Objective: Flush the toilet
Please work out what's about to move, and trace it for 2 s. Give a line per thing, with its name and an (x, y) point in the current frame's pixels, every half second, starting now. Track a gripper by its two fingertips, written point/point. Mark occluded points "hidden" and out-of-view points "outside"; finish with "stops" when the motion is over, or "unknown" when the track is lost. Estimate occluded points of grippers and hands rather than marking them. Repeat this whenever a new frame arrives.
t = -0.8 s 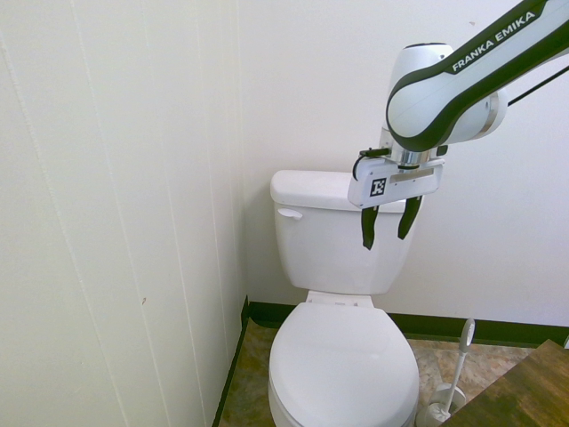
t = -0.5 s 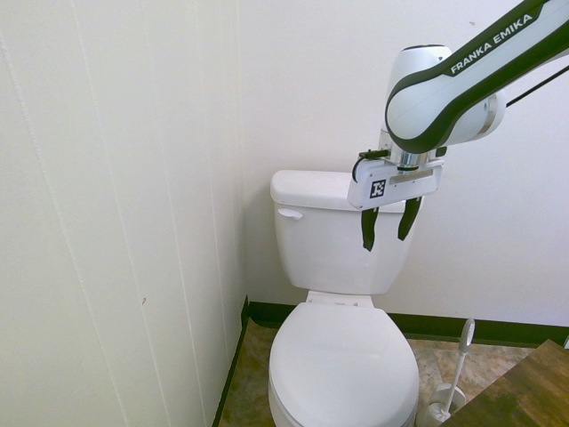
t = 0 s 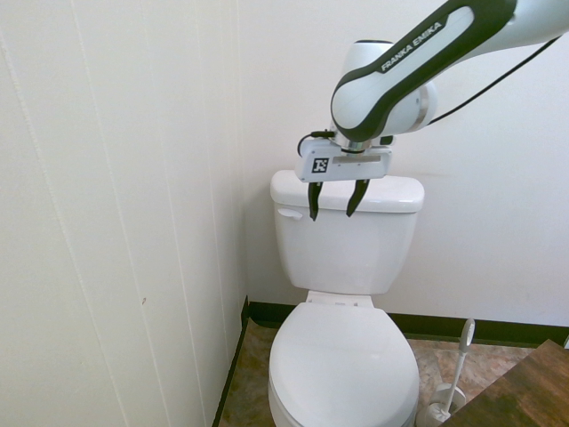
robot gripper: (314, 220)/(349, 216) (289, 208)/(319, 207) (276, 203)/(297, 203) (282, 204)/(290, 204) (283, 208)/(284, 208)

